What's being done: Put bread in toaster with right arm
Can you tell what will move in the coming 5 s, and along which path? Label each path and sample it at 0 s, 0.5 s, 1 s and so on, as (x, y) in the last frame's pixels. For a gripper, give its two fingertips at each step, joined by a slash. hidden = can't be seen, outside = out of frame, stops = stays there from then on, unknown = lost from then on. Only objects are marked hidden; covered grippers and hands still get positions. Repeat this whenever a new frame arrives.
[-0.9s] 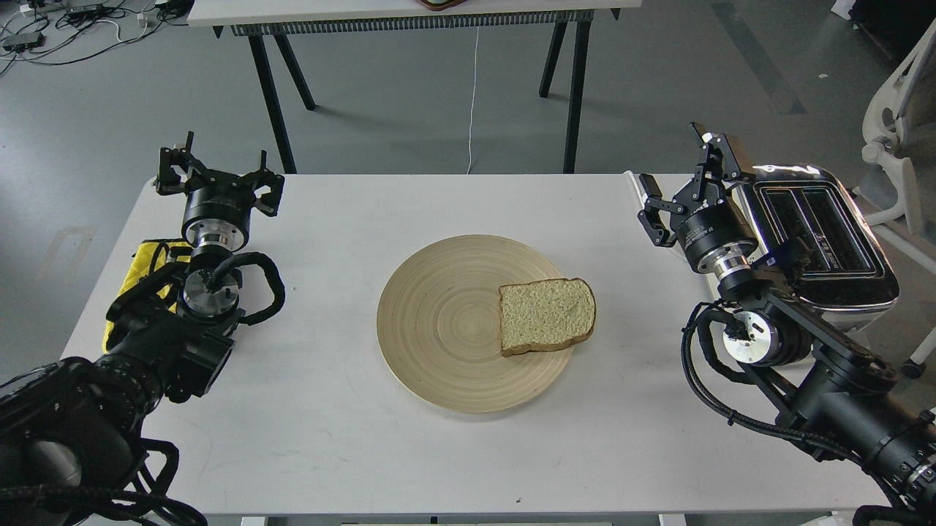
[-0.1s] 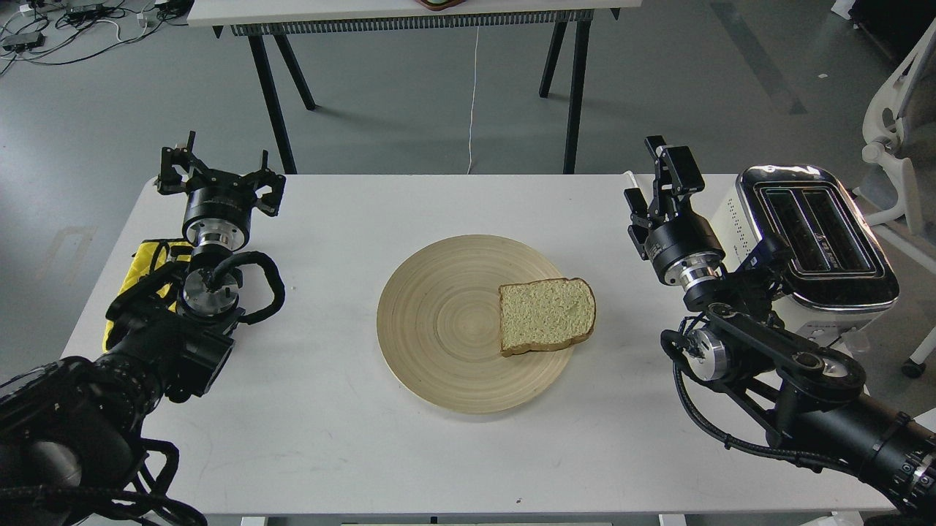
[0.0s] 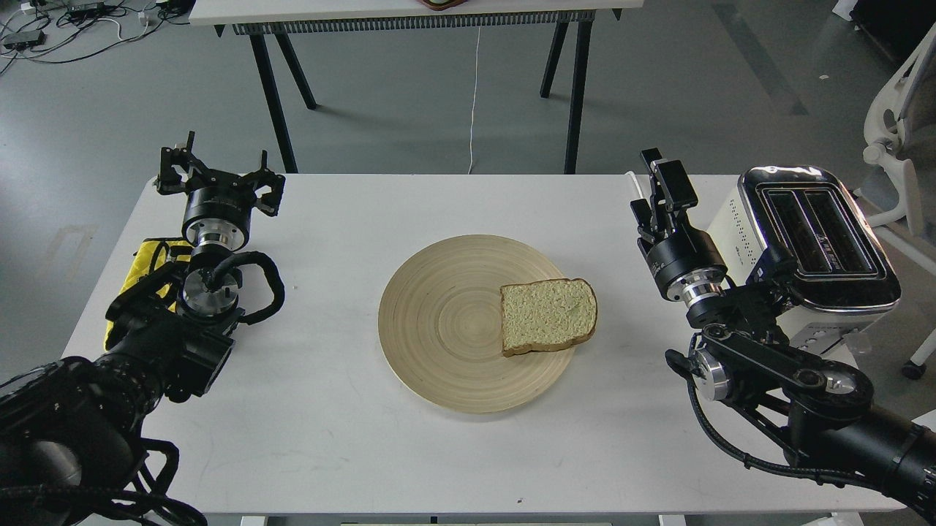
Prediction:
slice of bread: (547, 316) (547, 316) (547, 316) (547, 316) (548, 314) (569, 246) (662, 198) (757, 198) (852, 197) (842, 210) (818, 219)
robot's right gripper: (646, 154)/(637, 199) (615, 259)/(625, 295) (576, 293)/(586, 315) (580, 303)/(585, 314) (584, 305)/(585, 308) (602, 243)/(602, 245) (823, 100)/(823, 103) outside (919, 175)/(921, 176) (878, 191)/(881, 193) (828, 196)/(855, 218)

